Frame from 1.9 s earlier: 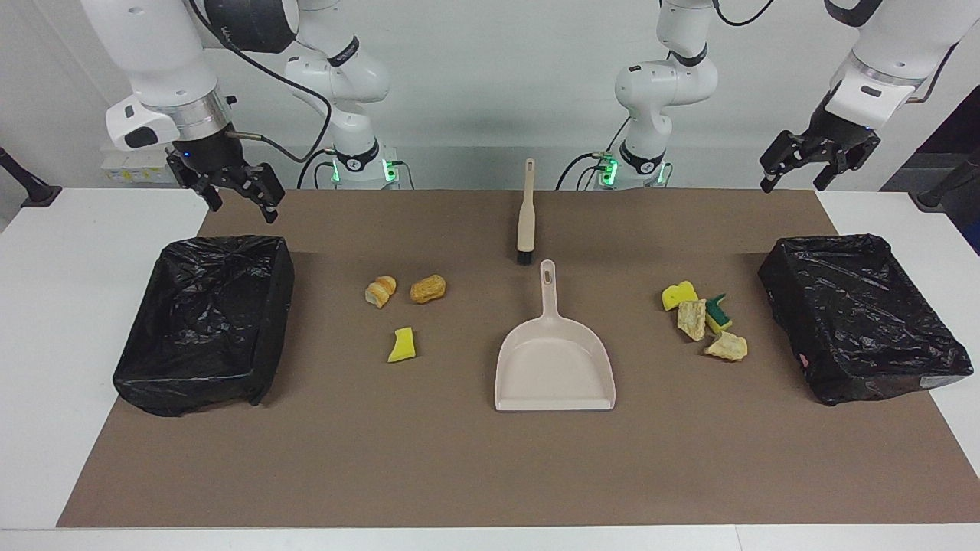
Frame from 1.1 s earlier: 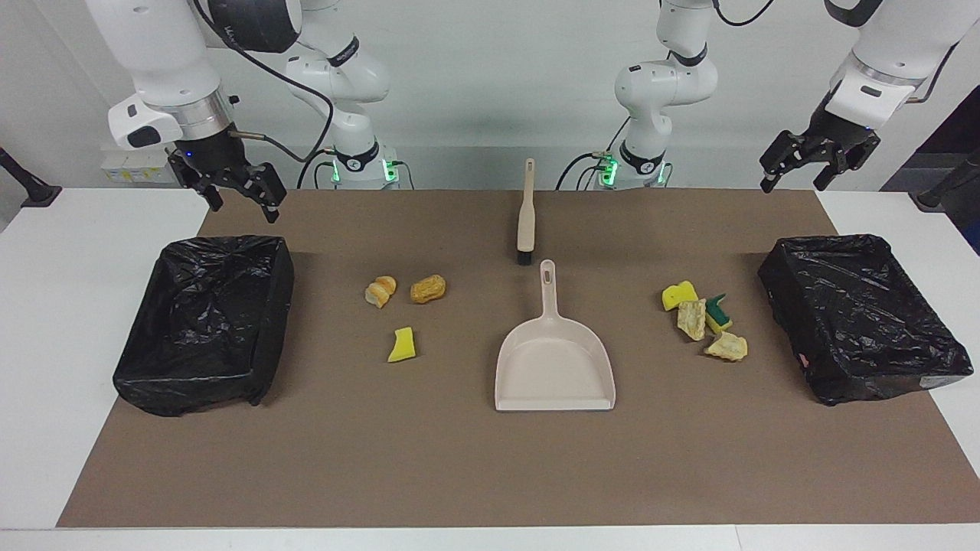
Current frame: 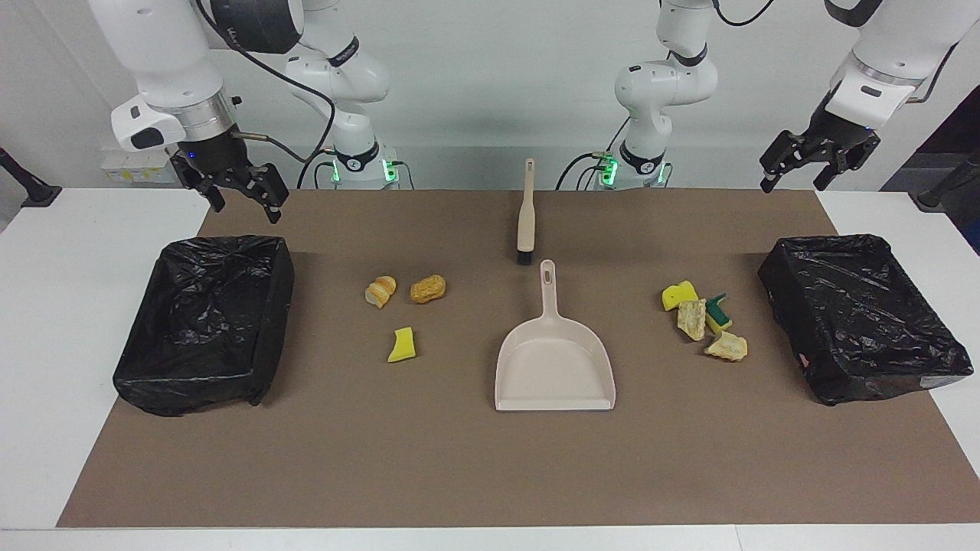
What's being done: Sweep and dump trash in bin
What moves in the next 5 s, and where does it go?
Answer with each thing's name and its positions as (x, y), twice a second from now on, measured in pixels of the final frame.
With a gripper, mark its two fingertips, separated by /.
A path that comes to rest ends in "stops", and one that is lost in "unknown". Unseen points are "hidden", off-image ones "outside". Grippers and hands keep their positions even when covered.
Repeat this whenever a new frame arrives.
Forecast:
beige dustpan: (554, 357) (554, 357) (554, 357) (554, 357) (554, 358) (553, 362) (545, 376) (536, 371) (519, 351) (509, 338) (513, 334)
robot's left gripper: (770, 188)/(819, 186) (740, 183)/(791, 182) (722, 173)/(771, 172) (699, 162)/(745, 161) (699, 162)/(745, 162) (699, 162)/(745, 162) (661, 164)/(707, 167) (576, 158)/(617, 161) (516, 178)/(553, 179) (500, 186)/(534, 187) (512, 190)/(534, 190)
robot's right gripper: (242, 223)/(294, 232) (348, 255)/(399, 260) (445, 271)/(492, 275) (506, 293)/(550, 294) (535, 299)/(565, 298) (542, 302)/(556, 301) (513, 315)/(527, 312) (479, 327)/(489, 318) (460, 326)/(465, 314) stops

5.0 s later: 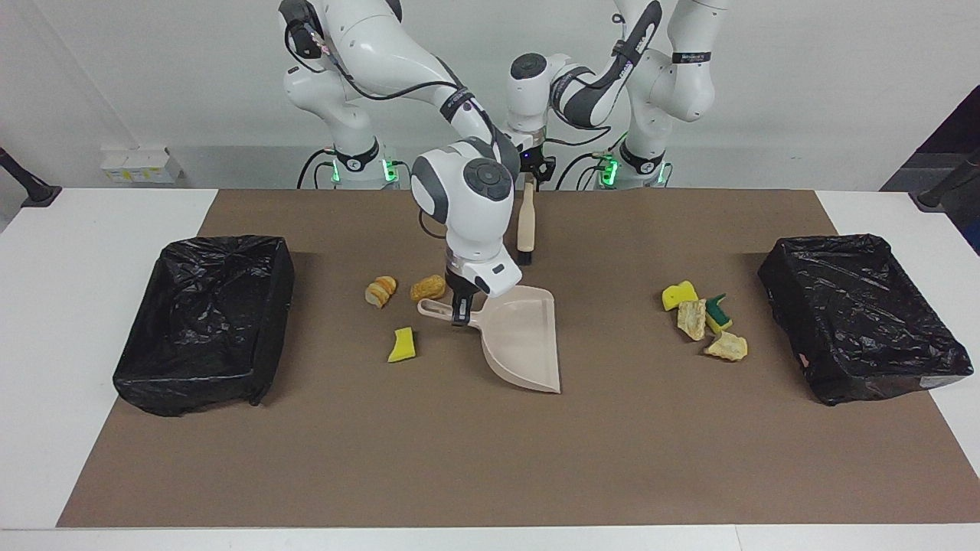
beige dustpan: (513, 334) (519, 330) (523, 329) (527, 330) (531, 328) (534, 315) stops
beige hand brush: (527, 217) (536, 219) (559, 215) (651, 223) (736, 243) (751, 274) (719, 286) (643, 288) (613, 283) (624, 282) (643, 282)
yellow sponge piece: (678, 295) (678, 295) (678, 295) (678, 295) (678, 295) (678, 295) (673, 295) (609, 286) (570, 292) (550, 314) (539, 324)
green and yellow sponge: (717, 314) (717, 314) (717, 314) (717, 314) (717, 314) (716, 314) (705, 315) (625, 312) (592, 308) (593, 303) (607, 300)
long striped bread piece: (692, 318) (692, 318) (692, 318) (692, 318) (692, 318) (692, 318) (686, 319) (620, 330) (593, 345) (580, 349) (573, 350)
robot's left gripper: (511, 189)/(535, 190) (529, 194)/(539, 194) (564, 180)/(574, 180) (639, 168)/(650, 168) (733, 210)/(743, 209) (724, 248)/(734, 246) (700, 255)/(710, 254) (626, 253)/(636, 253) (574, 252)/(584, 252) (606, 243)/(616, 242) (686, 246)/(697, 244)
robot's right gripper: (457, 325)/(458, 313) (466, 322)/(466, 309) (468, 323)/(467, 311) (475, 329)/(475, 316) (480, 323)/(479, 311) (481, 314)/(480, 302) stops

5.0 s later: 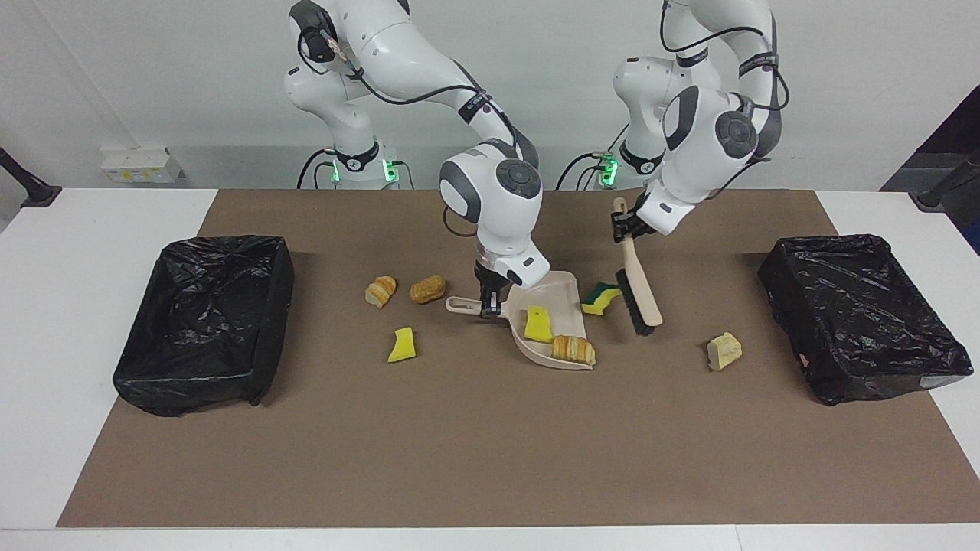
beige hand brush: (635, 280) (769, 318) (761, 336) (742, 326) (755, 318) (768, 315) (731, 338) (643, 327) (629, 318) (620, 300) (621, 282)
green and yellow sponge: (600, 298) (732, 330) (737, 338) (685, 348) (661, 352) (661, 352) (661, 352) (607, 328) (592, 320) (569, 307) (545, 297)
long striped bread piece: (573, 350) (573, 350) (573, 350) (573, 350) (573, 350) (573, 350) (573, 350) (573, 350) (571, 351) (564, 354) (551, 355)
pale bread chunk: (724, 350) (721, 350) (724, 355) (721, 355) (721, 353) (723, 352) (716, 355) (632, 345) (612, 340) (587, 332) (561, 324)
robot's left gripper: (681, 245)/(692, 243) (740, 283)/(751, 281) (697, 311)/(707, 309) (667, 303)/(677, 299) (741, 275)/(752, 272) (732, 288)/(743, 289) (682, 299)/(694, 300) (603, 279)/(614, 279) (572, 264)/(581, 264) (590, 248)/(600, 248) (613, 245)/(623, 246)

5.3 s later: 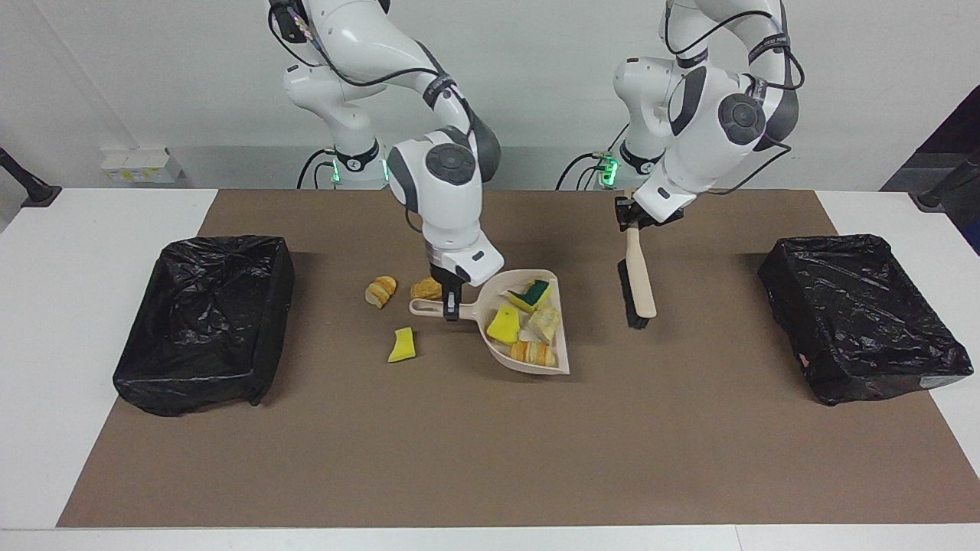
beige dustpan: (511, 320) (402, 288) (326, 280) (192, 272) (155, 285) (144, 293) (135, 281) (123, 266) (153, 278) (301, 331) (427, 369)
beige hand brush: (635, 271) (572, 248) (550, 245) (544, 250) stops
yellow sponge piece: (504, 323) (393, 293) (317, 283) (177, 272) (159, 283) (181, 304) (189, 319) (186, 328) hidden hidden (182, 329)
green and yellow sponge: (528, 294) (428, 261) (358, 253) (230, 247) (205, 267) (216, 287) (222, 292) (221, 292) (225, 292) (232, 293) (236, 294)
long striped bread piece: (533, 354) (418, 325) (337, 317) (188, 305) (166, 321) (196, 334) (216, 334) stops
pale bread chunk: (544, 321) (437, 293) (363, 286) (224, 279) (214, 306) (237, 330) stops
robot's left gripper: (624, 229)/(635, 230) (561, 210)/(572, 210) (533, 214)/(543, 214) (533, 219)/(543, 219) (530, 223)/(543, 223) (535, 233)/(571, 231) (606, 260)/(645, 260) (679, 252)/(723, 257) (749, 235)/(799, 241) (772, 249)/(828, 254) (767, 236)/(822, 243)
robot's right gripper: (453, 320)/(454, 308) (334, 289)/(337, 275) (169, 264)/(178, 251) (72, 249)/(82, 237) (62, 264)/(70, 251) (66, 262)/(73, 247) (68, 243)/(74, 227) (50, 222)/(58, 207) (125, 252)/(138, 240) (302, 287)/(319, 281) (436, 306)/(453, 304)

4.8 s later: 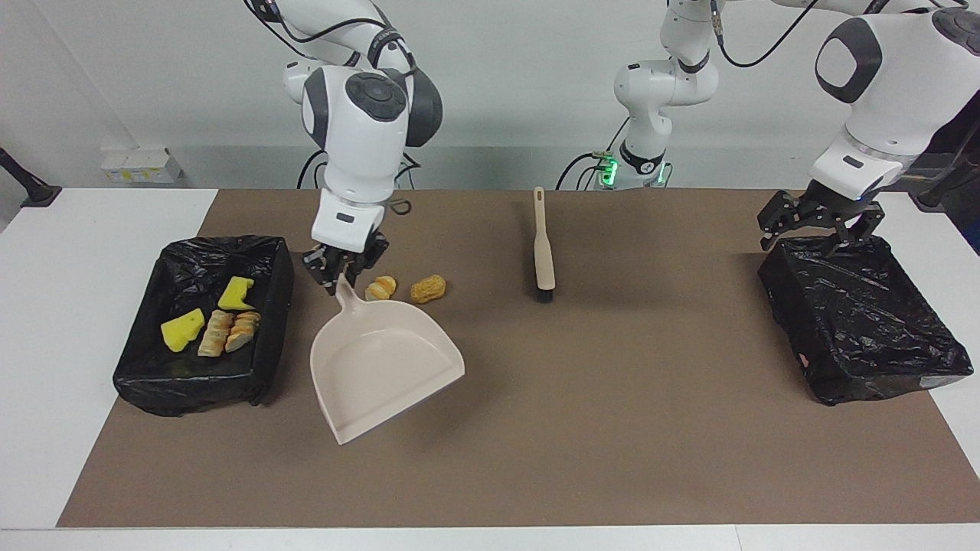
beige dustpan: (381, 360) (475, 379) (529, 387) (550, 385) (559, 384) stops
robot's left gripper: (767, 244)/(823, 250) (776, 224)/(831, 230) (789, 214)/(846, 221) (787, 227)/(844, 234) (772, 232)/(826, 236) (766, 227)/(820, 230) (754, 230)/(806, 234) (749, 229)/(802, 234) (743, 232)/(796, 238) (733, 237)/(786, 243) (733, 236)/(786, 241)
robot's right gripper: (376, 299)/(393, 295) (481, 314)/(496, 314) (538, 324)/(552, 323) (543, 322)/(558, 321) (542, 307)/(574, 305) (529, 253)/(568, 252) (509, 208)/(551, 207) (519, 198)/(558, 197) (525, 203)/(562, 202) (526, 205)/(561, 204) (534, 209)/(547, 209)

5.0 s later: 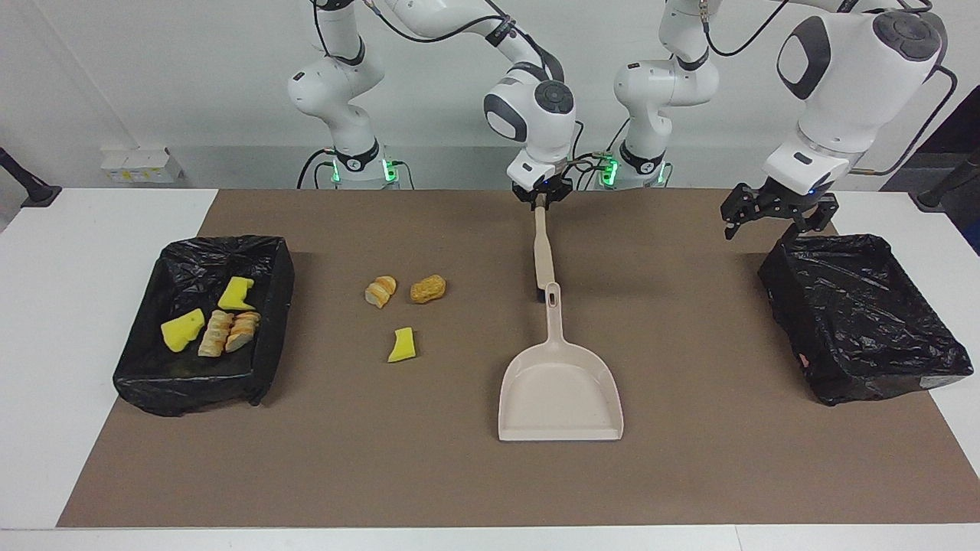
beige dustpan: (559, 384) (559, 384) (559, 384) (559, 384) (559, 384) (559, 384) (559, 384) (559, 384) (566, 384) (639, 374) (648, 346)
beige hand brush: (544, 253) (541, 253) (489, 239) (424, 243) (392, 247) (389, 272) (400, 312) (404, 338) (378, 357) (362, 363) (364, 364)
small croissant piece: (380, 291) (380, 291) (380, 291) (380, 291) (380, 291) (383, 300) (397, 342) (403, 366) stops
golden brown bread roll: (429, 288) (429, 288) (429, 288) (424, 285) (407, 274) (416, 272) stops
yellow sponge wedge: (403, 346) (403, 346) (403, 346) (403, 346) (403, 346) (403, 347) (409, 360) (423, 375) stops
robot's left gripper: (733, 236)/(786, 242) (733, 236)/(786, 242) (733, 240)/(787, 246) (694, 258)/(747, 265) (562, 302)/(607, 308) (539, 300)/(582, 306) (535, 300)/(578, 306) (547, 314)/(569, 315) (562, 313)/(576, 314) (640, 294)/(656, 296) (681, 266)/(694, 275)
robot's right gripper: (533, 209)/(548, 208) (537, 209)/(548, 210) (501, 191)/(511, 194) (444, 199)/(453, 205) (425, 205)/(432, 212) (424, 229)/(432, 236) (438, 268)/(447, 275) (436, 281)/(446, 286) (391, 298)/(403, 300) (358, 305)/(370, 304) (355, 311)/(367, 309)

